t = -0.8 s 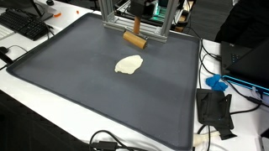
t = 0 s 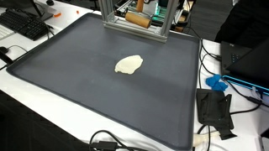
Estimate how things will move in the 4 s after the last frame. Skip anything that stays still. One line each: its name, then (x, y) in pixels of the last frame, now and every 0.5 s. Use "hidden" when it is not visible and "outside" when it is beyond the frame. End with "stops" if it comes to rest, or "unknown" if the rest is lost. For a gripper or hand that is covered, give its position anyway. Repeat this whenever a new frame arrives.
wooden roller with handle: (138, 16) (145, 8) (148, 7) (151, 6) (152, 7) stops

